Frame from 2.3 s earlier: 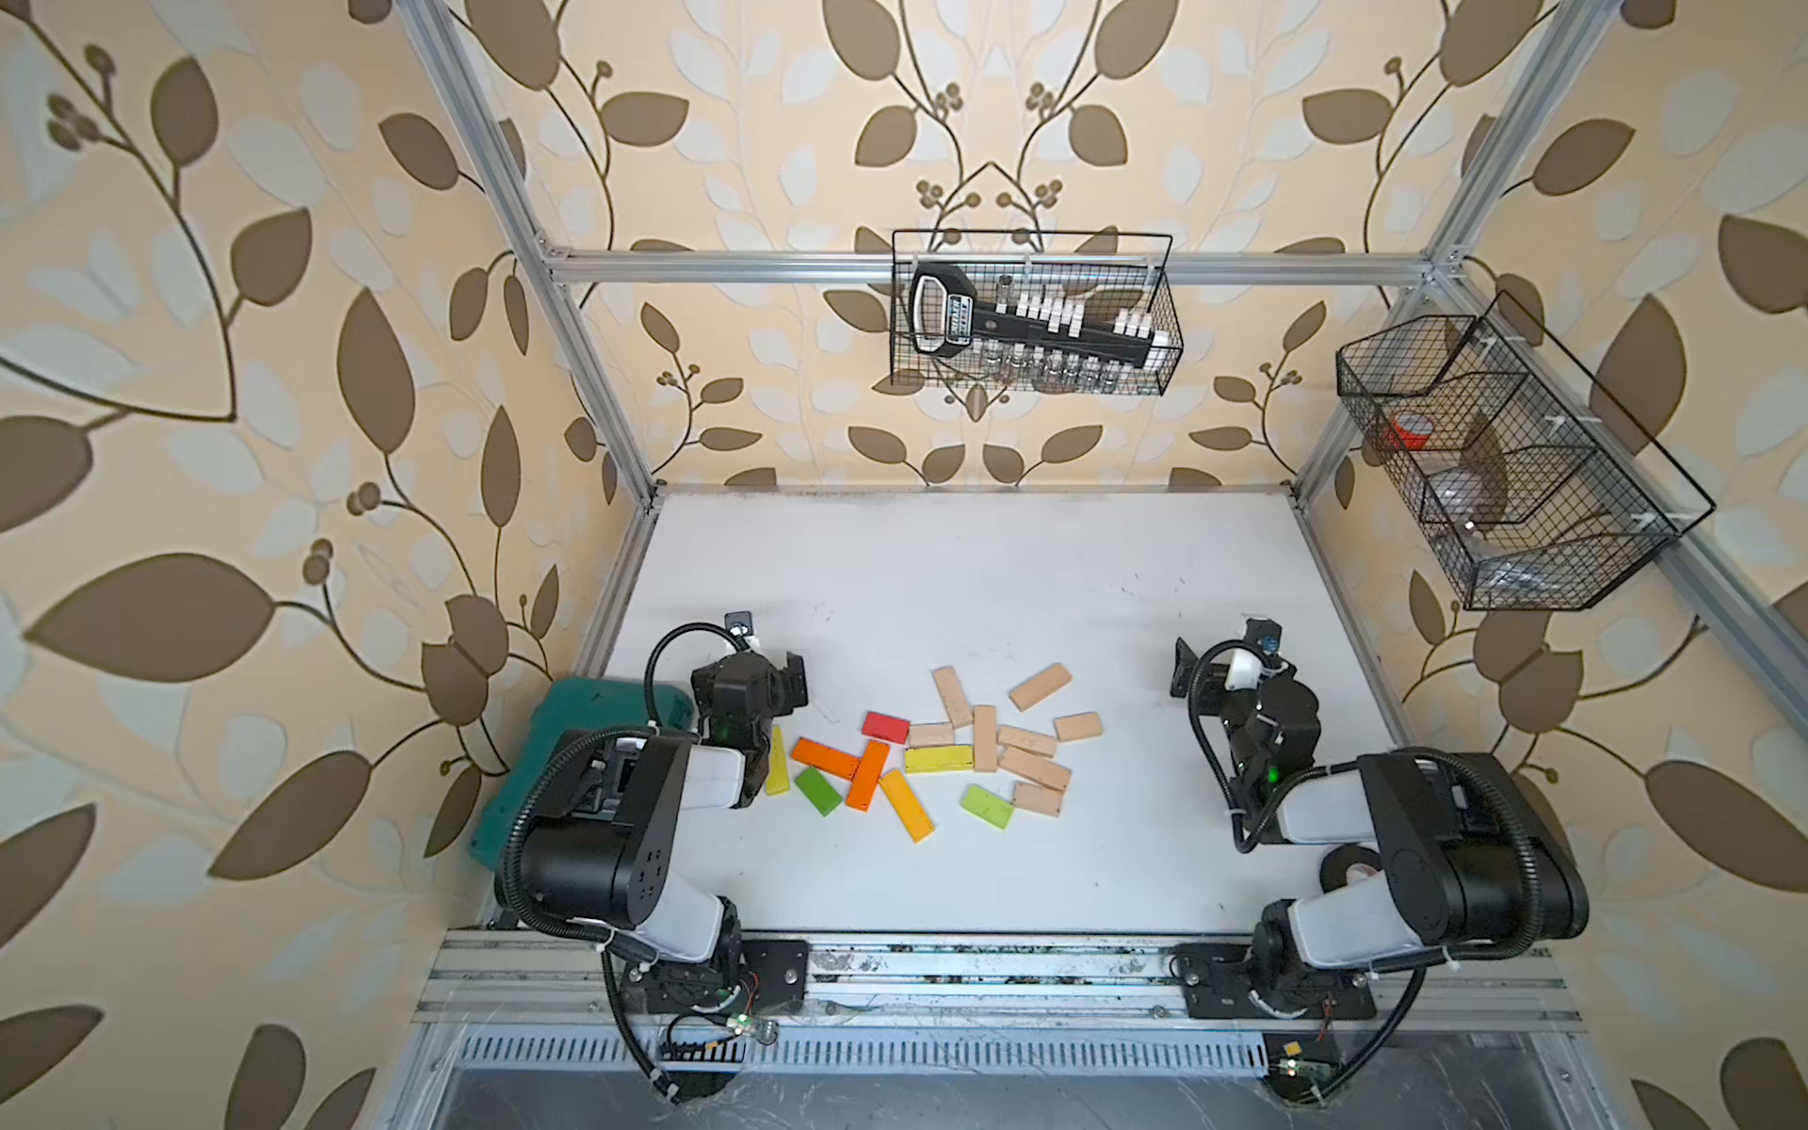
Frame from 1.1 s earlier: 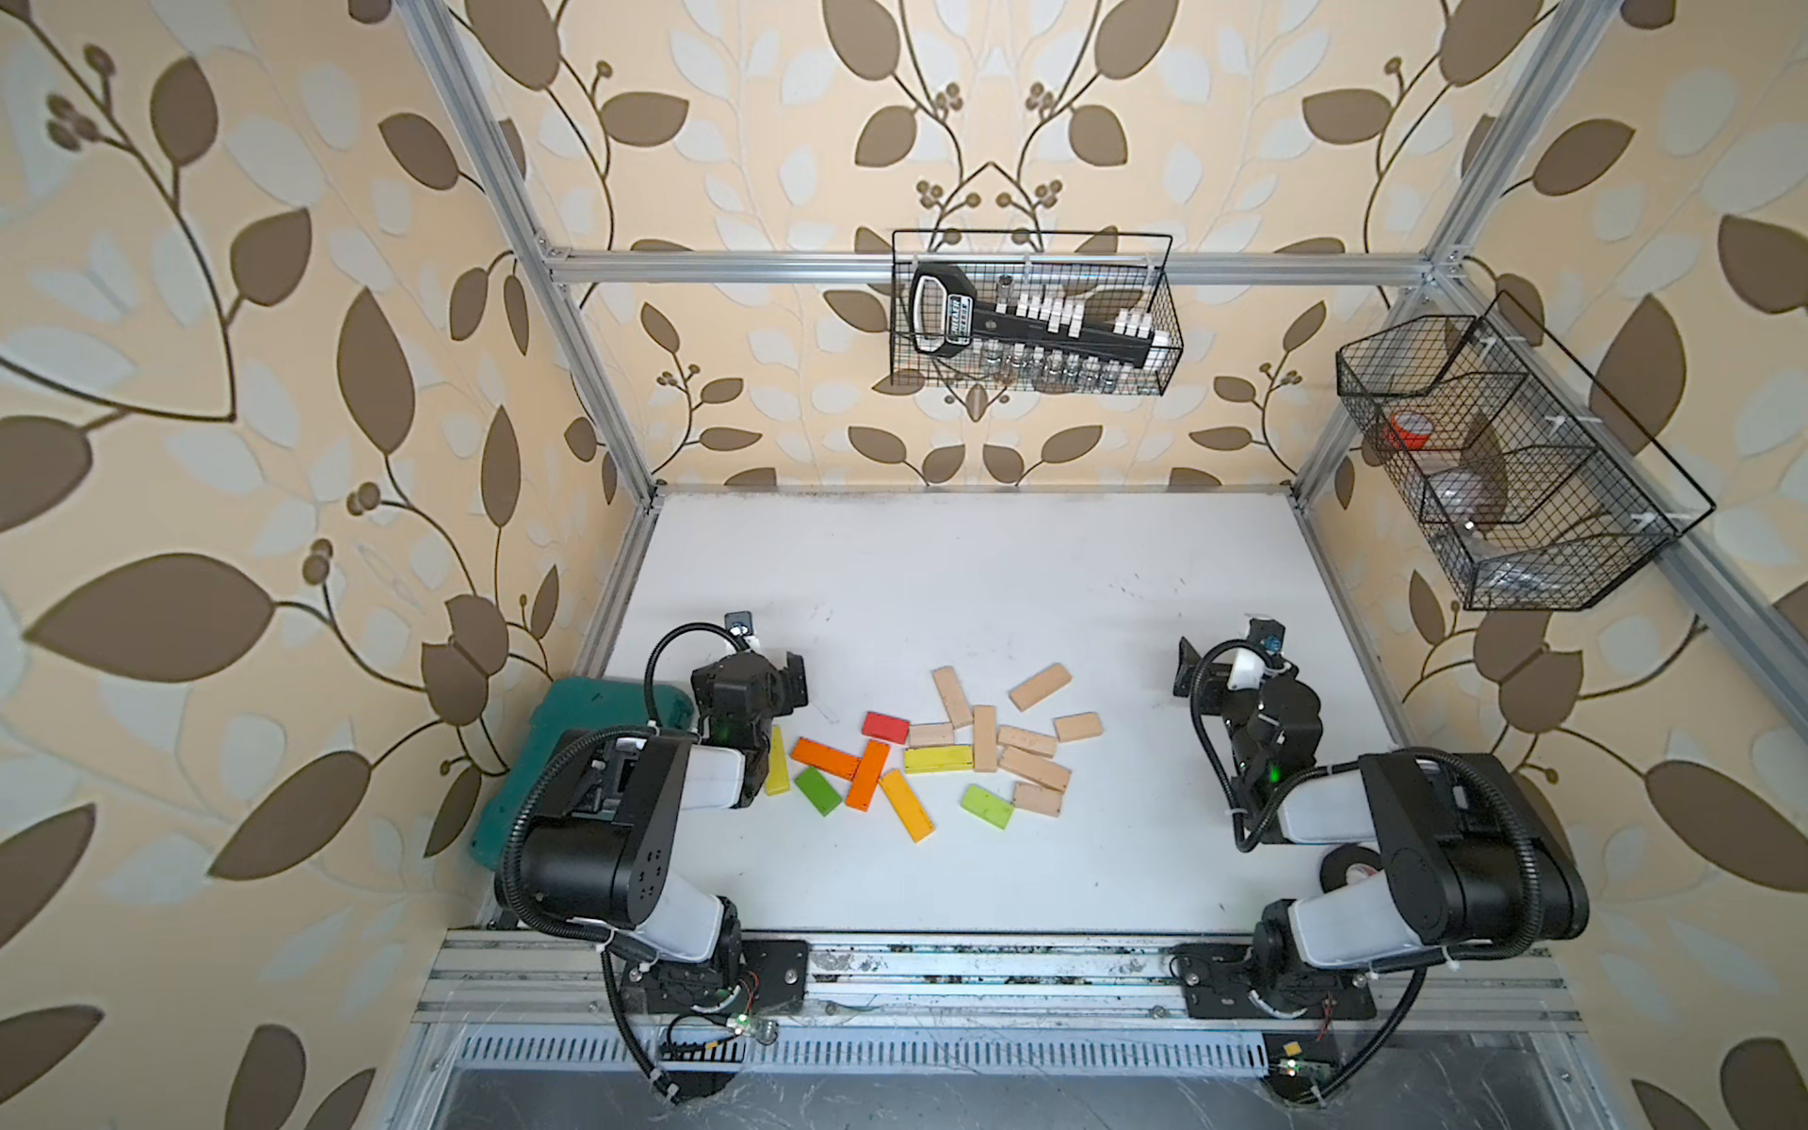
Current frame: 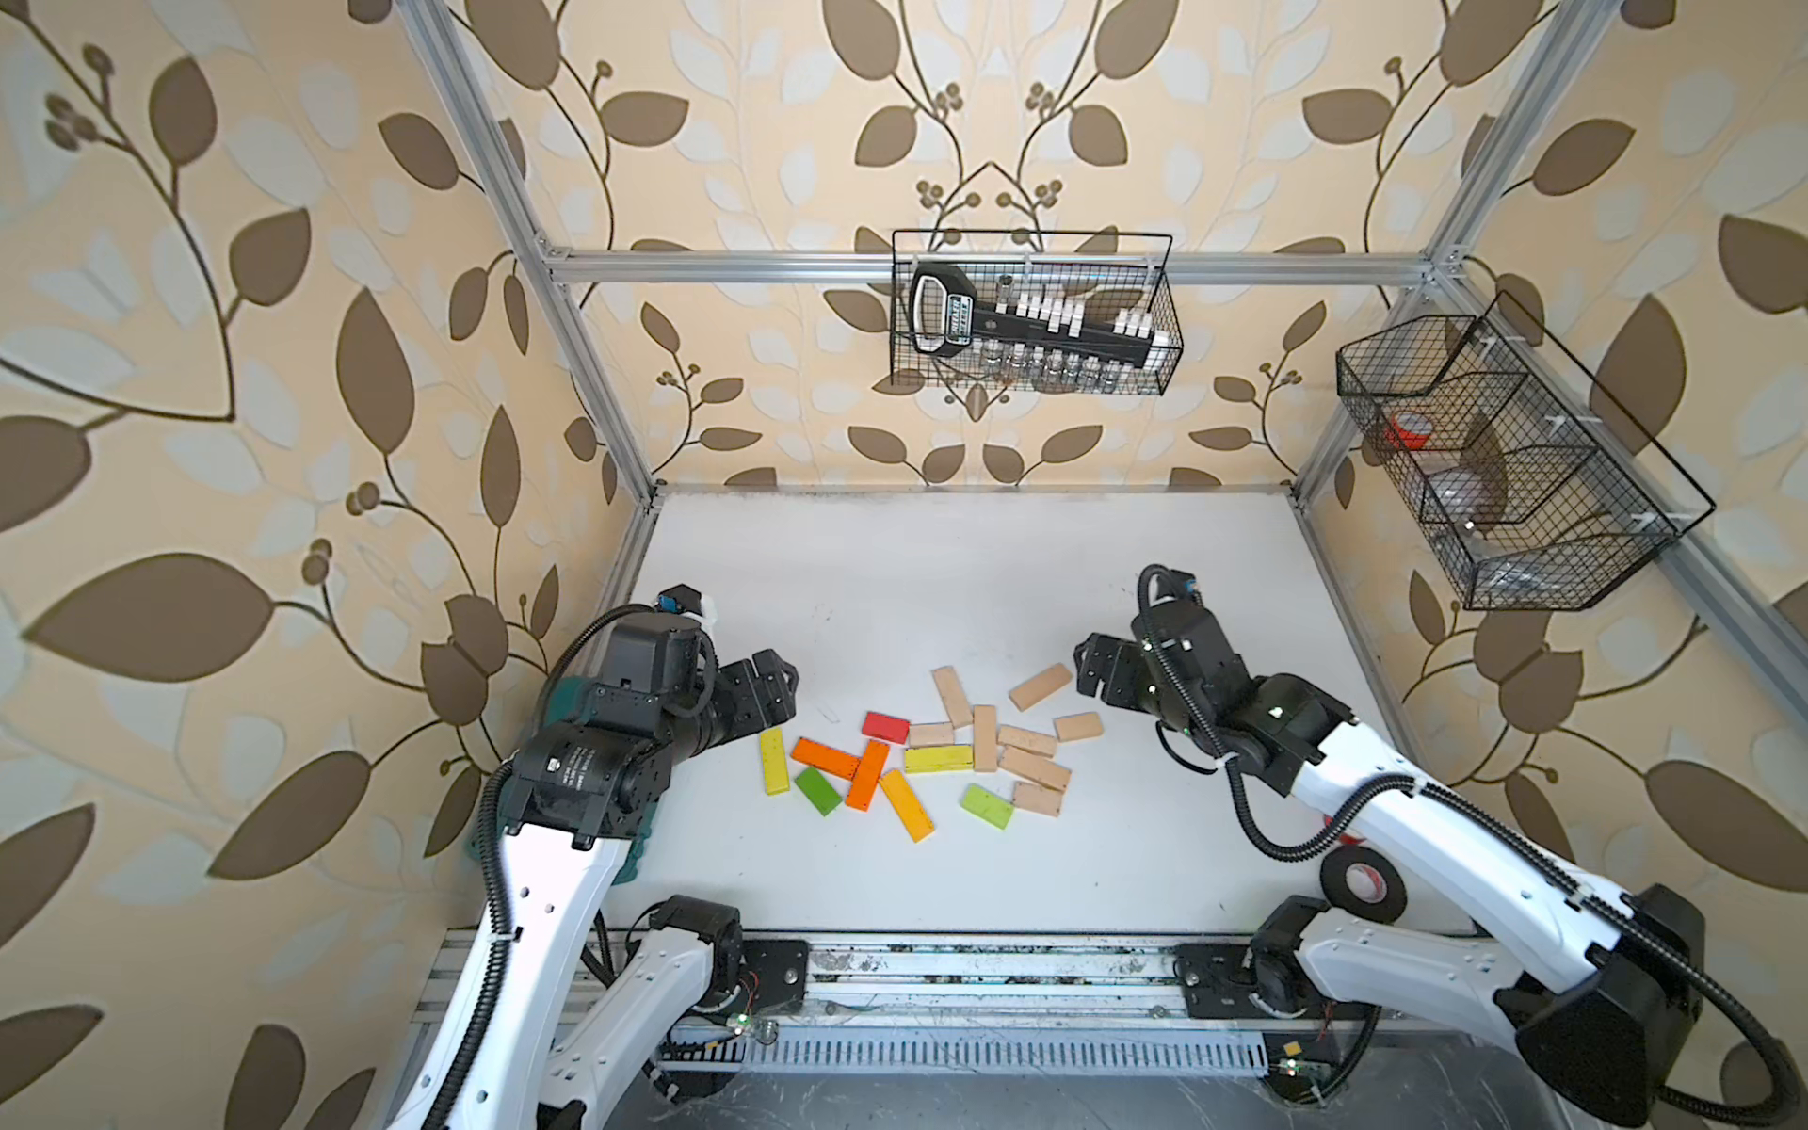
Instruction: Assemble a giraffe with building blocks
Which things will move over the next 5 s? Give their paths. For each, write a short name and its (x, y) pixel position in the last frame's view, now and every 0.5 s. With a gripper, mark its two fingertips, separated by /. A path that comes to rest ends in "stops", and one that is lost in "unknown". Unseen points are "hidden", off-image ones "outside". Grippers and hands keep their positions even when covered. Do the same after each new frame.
robot's left gripper: (726, 698)/(794, 674) (778, 726)/(845, 703) (822, 736)/(887, 715) (835, 733)/(897, 714) (835, 734)/(898, 716) (834, 735)/(897, 717) (837, 741)/(899, 722) (844, 741)/(905, 722) (861, 733)/(922, 718) stops
robot's right gripper: (1078, 652)/(1147, 667) (1042, 705)/(1110, 686) (1020, 675)/(1079, 650) (1008, 687)/(1064, 661) (1017, 698)/(1076, 676) (1050, 722)/(1102, 712) (1061, 730)/(1097, 724) (1058, 621)/(1093, 620) (1032, 582)/(1064, 584) (1041, 579)/(1082, 582) (1035, 554)/(1093, 549)

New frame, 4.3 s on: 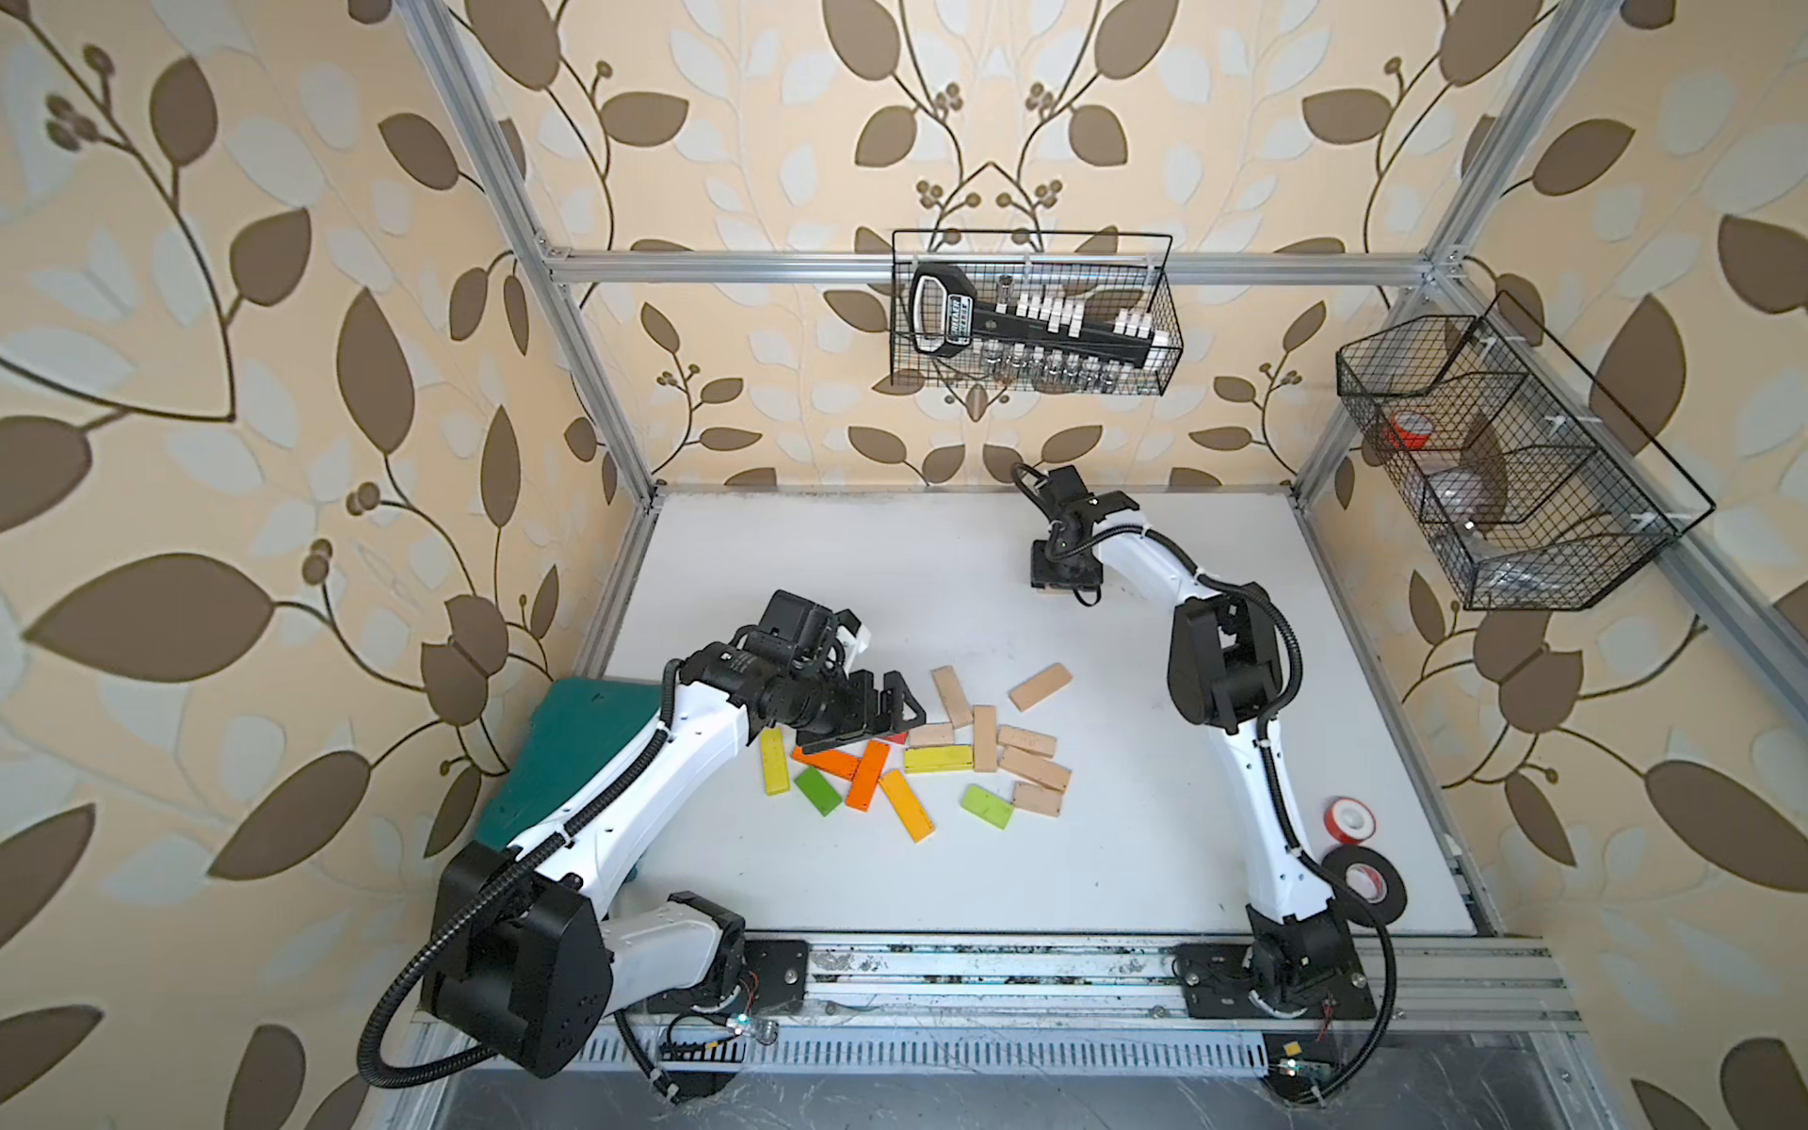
long wooden block: (1040, 686) (1040, 686) (1040, 686) (1040, 686) (1040, 686) (1038, 688) (1034, 692) (1037, 661) (1104, 612) stops
robot's left gripper: (862, 733)/(923, 718) (861, 733)/(923, 719) (852, 732)/(915, 722) (861, 740)/(925, 737) (868, 753)/(930, 753) (876, 741)/(936, 742) (872, 735)/(933, 739) (870, 732)/(932, 737) (891, 718)/(951, 723) (919, 690)/(979, 695) (929, 680)/(988, 684)
robot's right gripper: (1040, 580)/(1073, 582) (1036, 577)/(1089, 579) (1044, 587)/(1091, 542) (1053, 684)/(1065, 632) (1045, 712)/(1052, 665) (1039, 708)/(1046, 658) (1048, 702)/(1054, 679) (1057, 687)/(1066, 676) (1108, 636)/(1125, 636) (1102, 647)/(1119, 650) (1090, 633)/(1123, 638)

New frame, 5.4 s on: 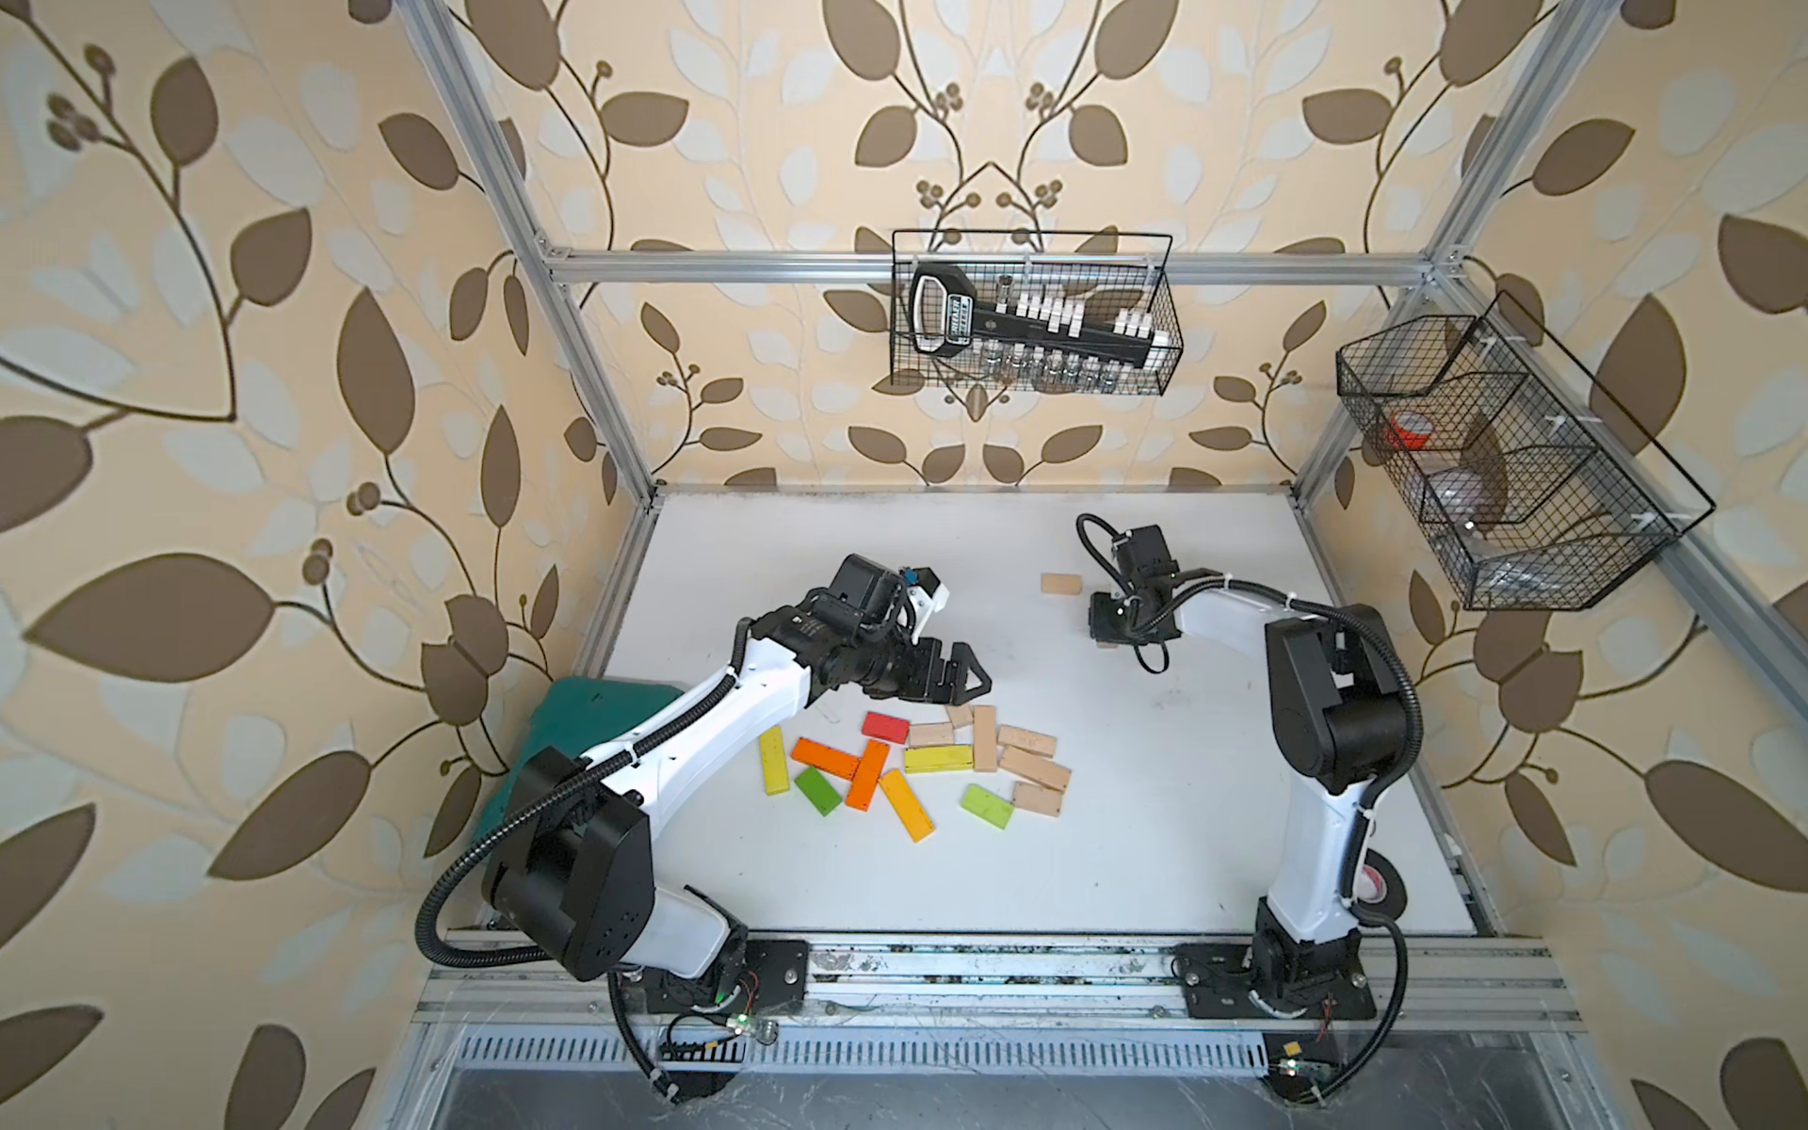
robot's left gripper: (931, 682)/(989, 685) (931, 683)/(989, 687) (930, 689)/(989, 691) (930, 688)/(989, 691) (931, 689)/(989, 692) (931, 689)/(989, 692) (931, 689)/(989, 691) (906, 677)/(969, 682) (854, 735)/(919, 730) (825, 763)/(893, 754) (821, 772)/(889, 764)
robot's right gripper: (1095, 626)/(1112, 628) (1090, 609)/(1104, 611) (1087, 604)/(1102, 606) (1076, 605)/(1101, 608) (1078, 607)/(1099, 609) (1079, 607)/(1101, 609) (1078, 606)/(1113, 609) (1113, 535)/(1153, 541) (1014, 676)/(1056, 671) (955, 706)/(992, 697) (937, 703)/(970, 695)

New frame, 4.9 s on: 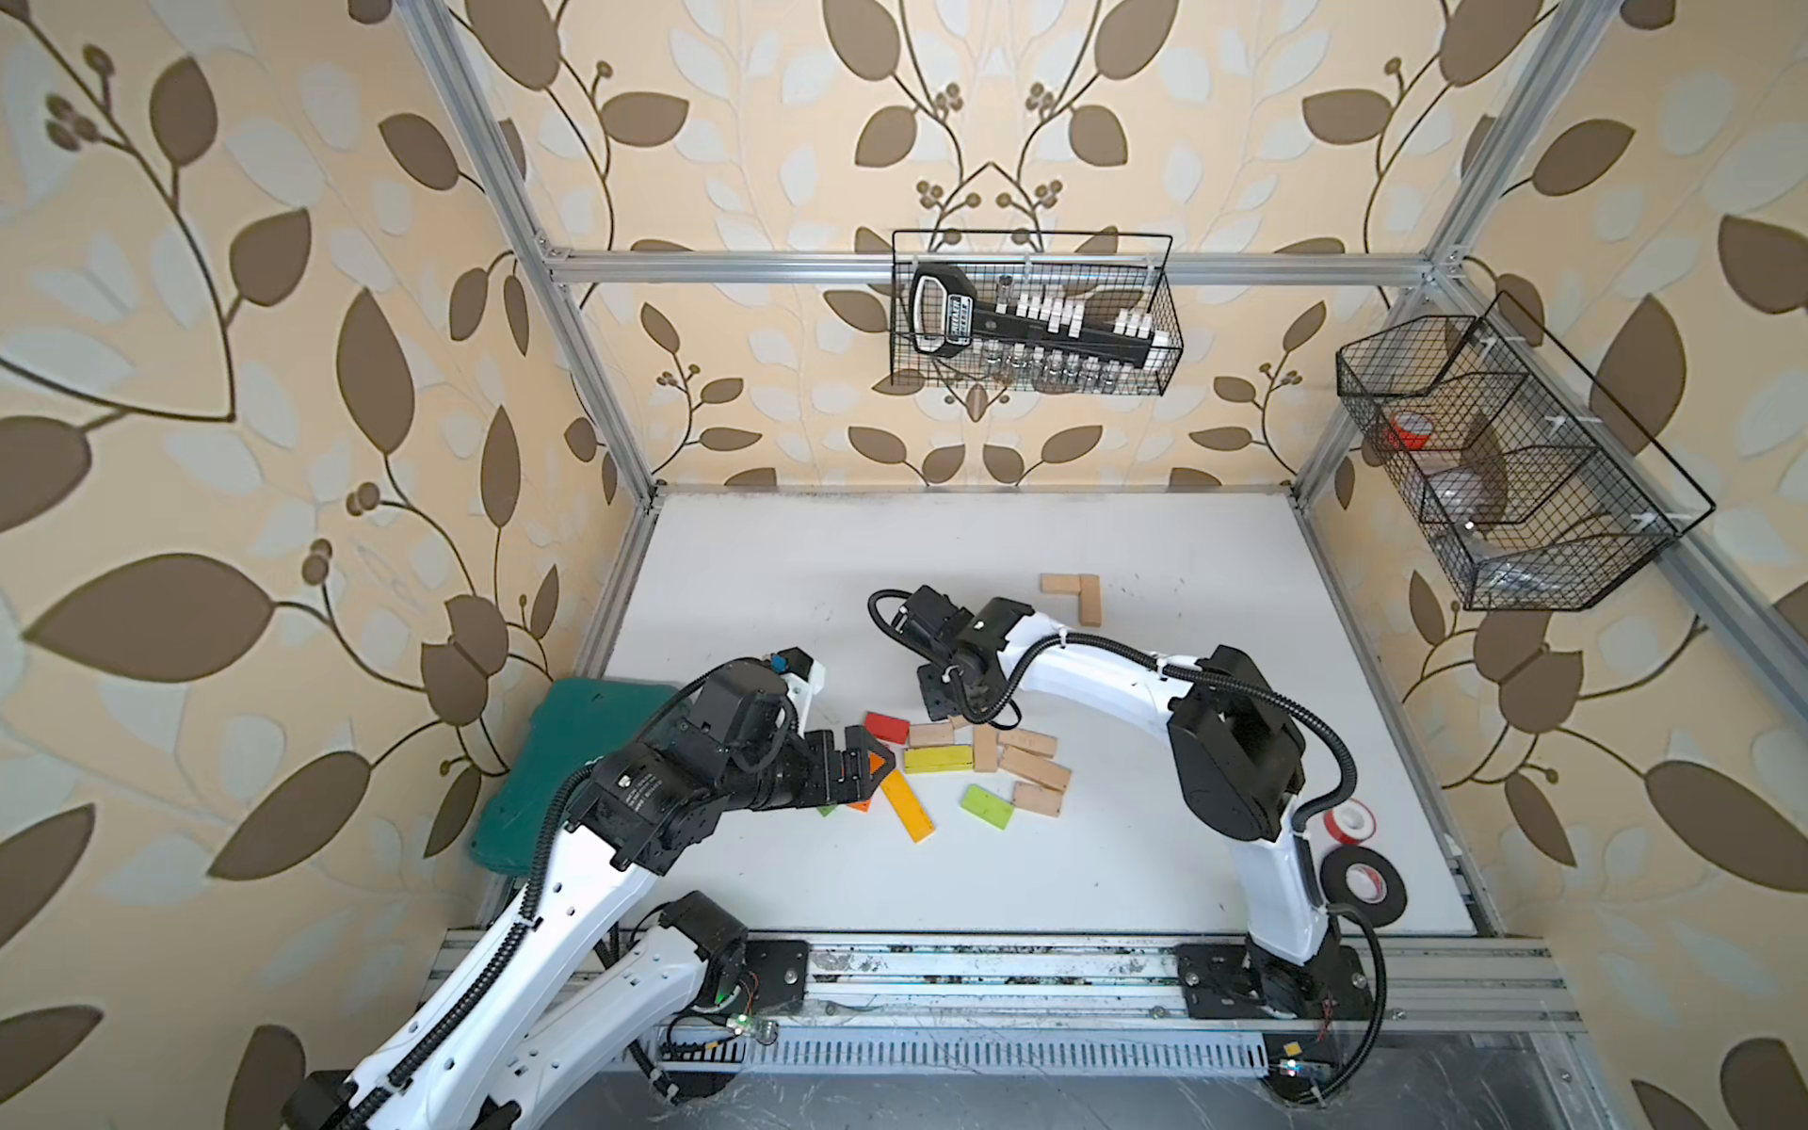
long wooden block: (952, 695) (952, 695) (955, 692) hidden (1116, 701) (1110, 692) (1101, 681) (1099, 675) (1099, 671) (1097, 659) (1096, 651)
robot's left gripper: (823, 770)/(891, 761) (812, 776)/(882, 770) (812, 776)/(882, 770) (849, 744)/(916, 737) (919, 710)/(984, 712) (937, 703)/(1000, 711) stops
robot's right gripper: (937, 702)/(971, 693) (940, 703)/(967, 696) (949, 698)/(965, 694) (1022, 587)/(1041, 588) (1117, 698)/(1135, 701) (1093, 685)/(1108, 687) (1079, 670)/(1123, 676) (1083, 682)/(1120, 688) (1096, 686)/(1111, 687) (1094, 670)/(1109, 671) (1092, 668)/(1107, 669)

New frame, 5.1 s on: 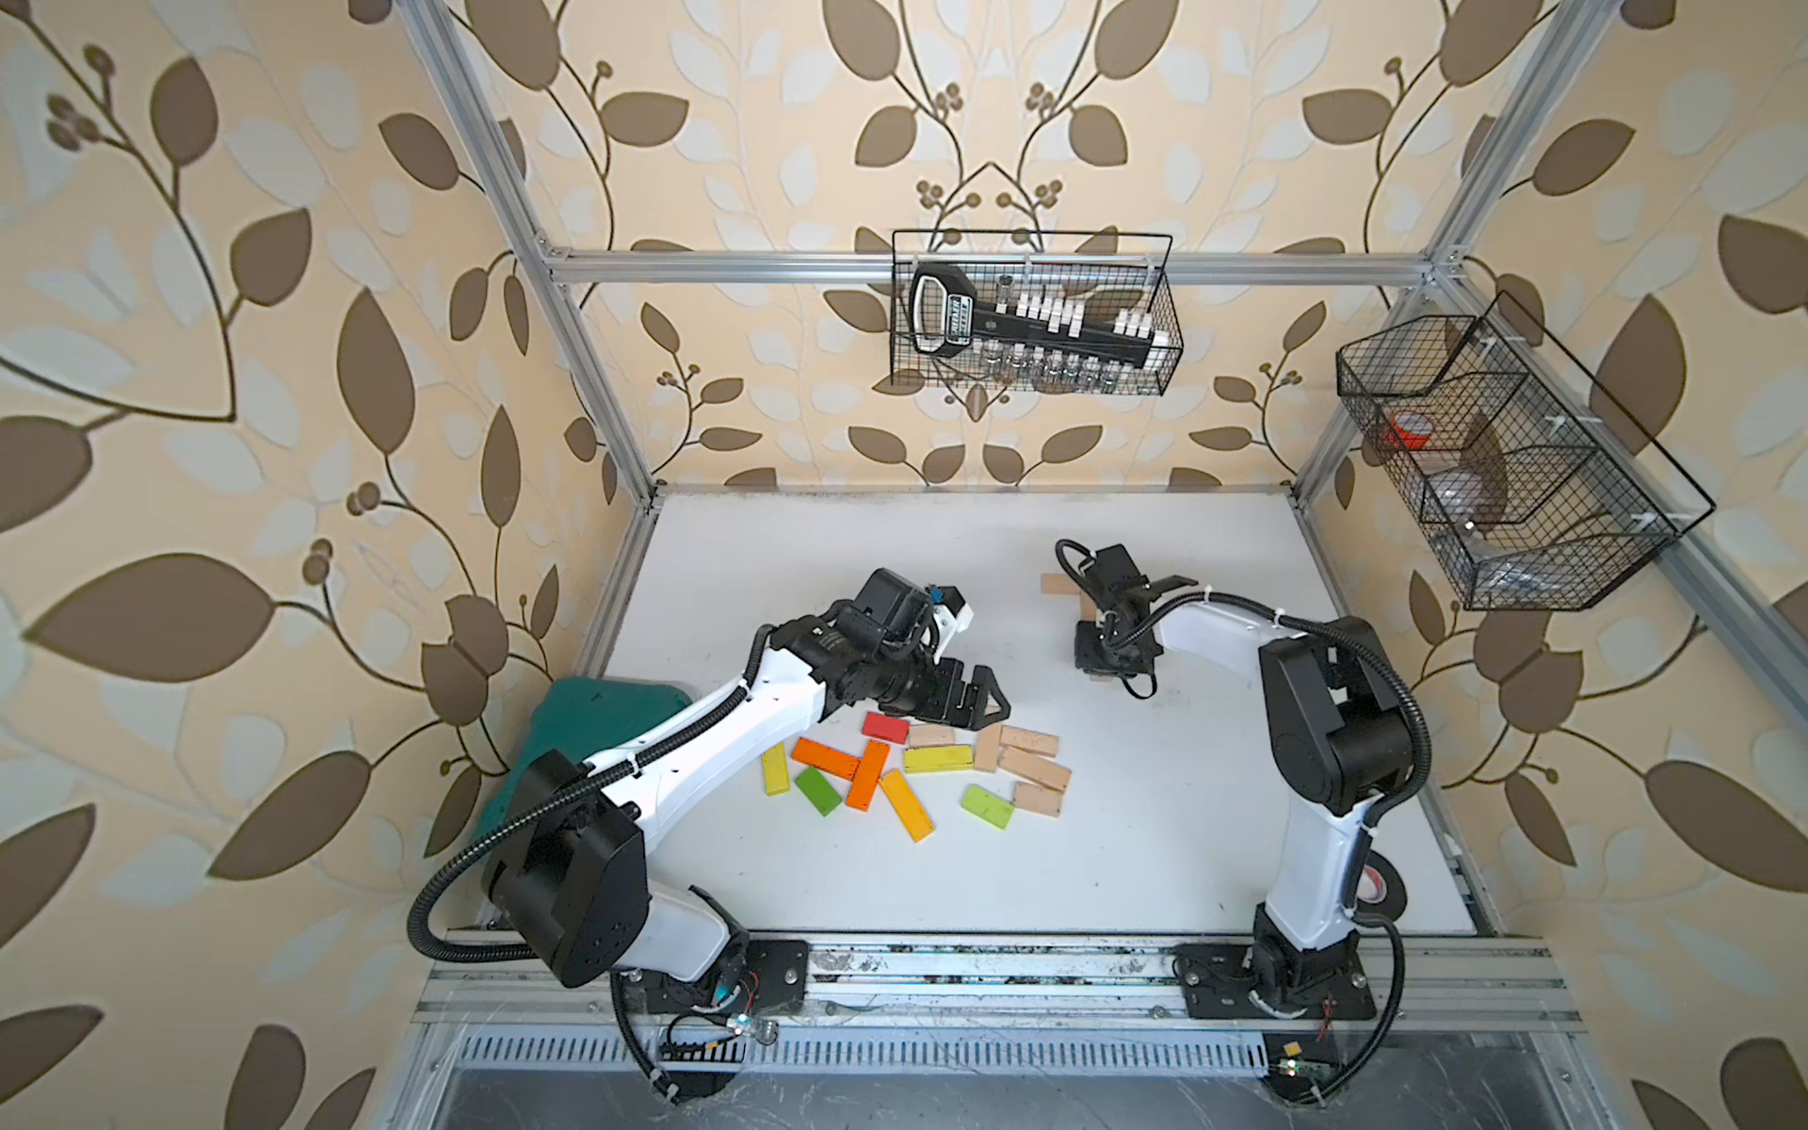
long wooden block: (989, 737) (989, 737) (989, 737) (989, 737) (989, 737) (989, 737) (989, 737) (989, 737) (982, 737) hidden (1135, 717)
robot's left gripper: (947, 703)/(1007, 711) (947, 703)/(1007, 711) (947, 703)/(1007, 711) (946, 700)/(1007, 709) (916, 697)/(981, 709) (859, 737)/(929, 740) (844, 772)/(914, 768) (847, 773)/(916, 772) (846, 773)/(916, 773) (857, 758)/(927, 761) (912, 745)/(978, 747)
robot's right gripper: (1090, 665)/(1105, 666) (1088, 661)/(1103, 663) (1082, 657)/(1107, 659) (1080, 653)/(1120, 656) (1083, 586)/(1125, 589) (994, 726)/(1034, 717) (957, 727)/(999, 726) (964, 720)/(1000, 722) (972, 725)/(989, 725) (1038, 624)/(1055, 626) (1128, 717)/(1145, 719)

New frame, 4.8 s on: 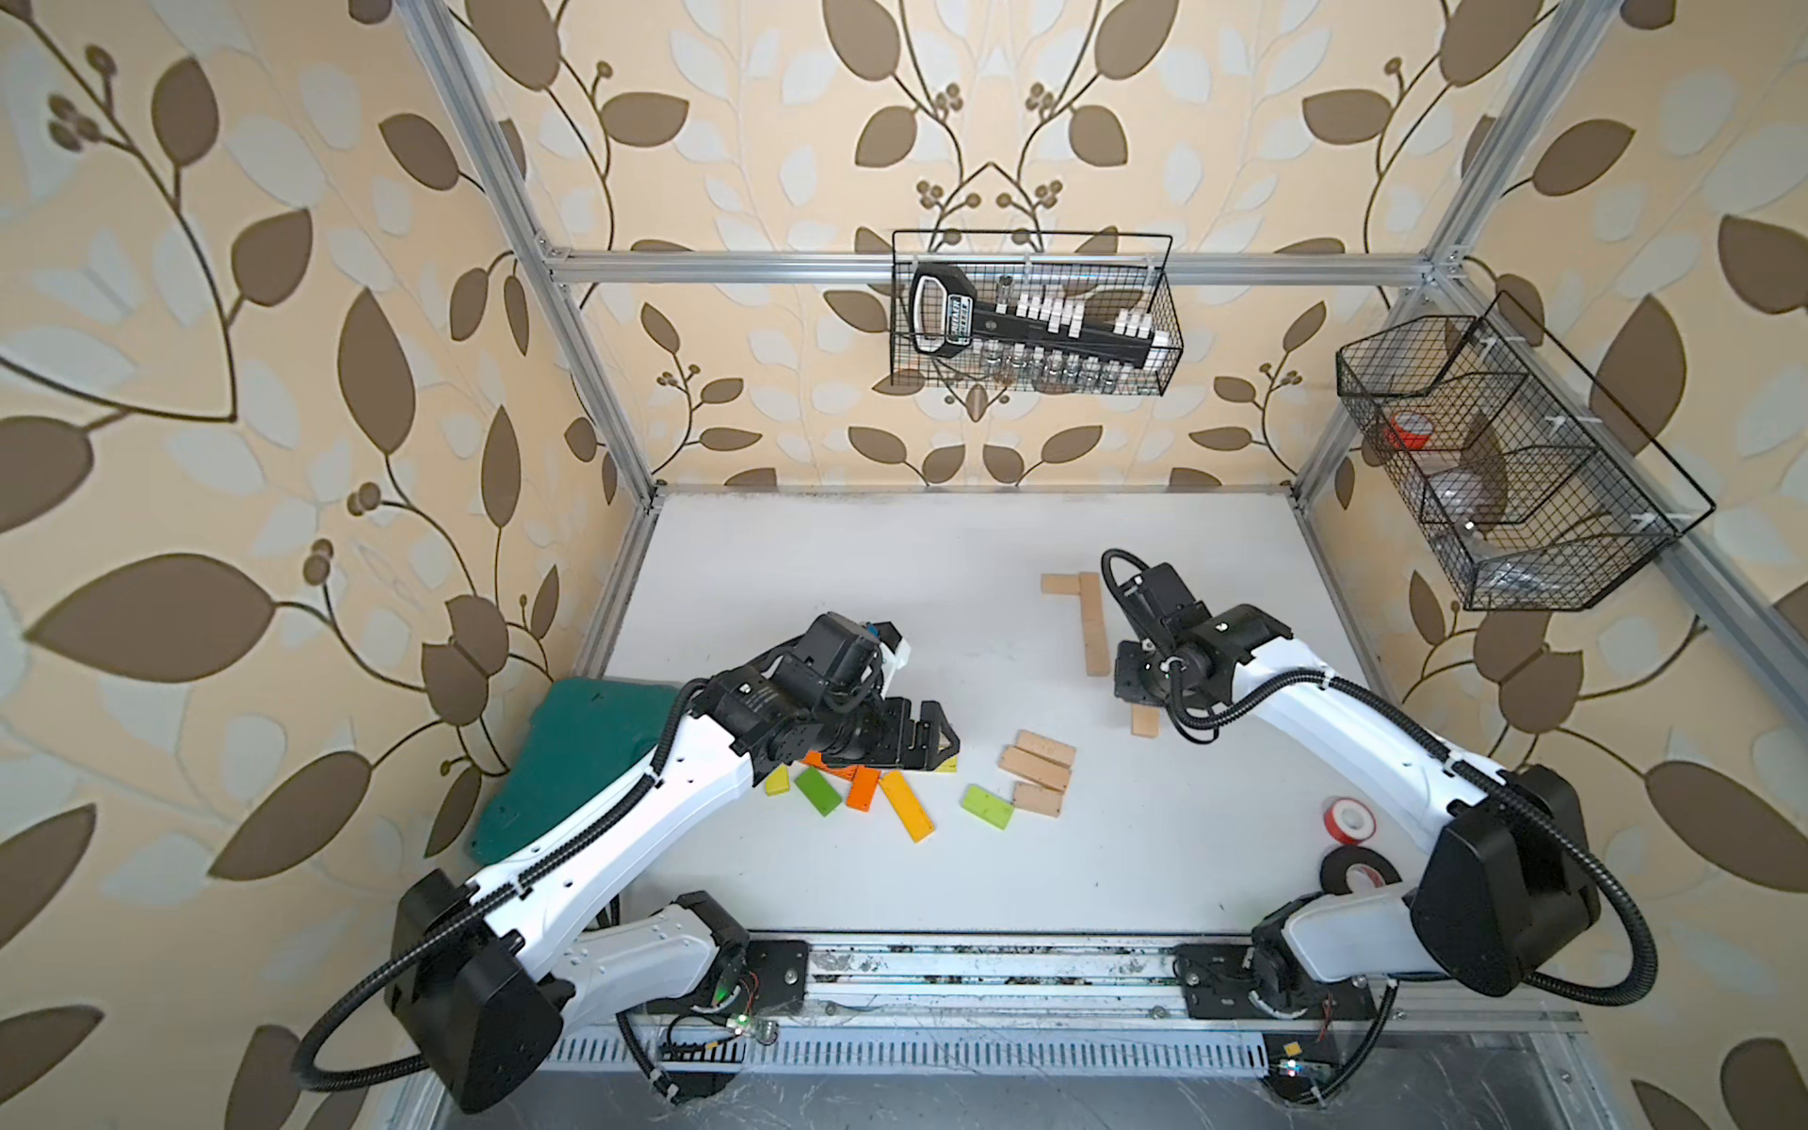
long wooden block: (1144, 706) (1121, 734) (1113, 743) (1113, 741) (1111, 737) (1107, 724) (1103, 712) stops
robot's left gripper: (889, 745)/(957, 746) (928, 741)/(992, 743) (937, 730)/(1000, 736) (954, 731)/(1013, 734) stops
robot's right gripper: (1132, 683)/(1149, 686) (1108, 729)/(1124, 730) (1087, 721)/(1136, 725) (1096, 745)/(1139, 751) (1109, 757)/(1125, 758) (1103, 742)/(1119, 743) (1099, 729)/(1115, 730) (1096, 723)/(1111, 725) (1095, 720)/(1111, 722) (1091, 716)/(1115, 718) (1080, 687)/(1126, 691)

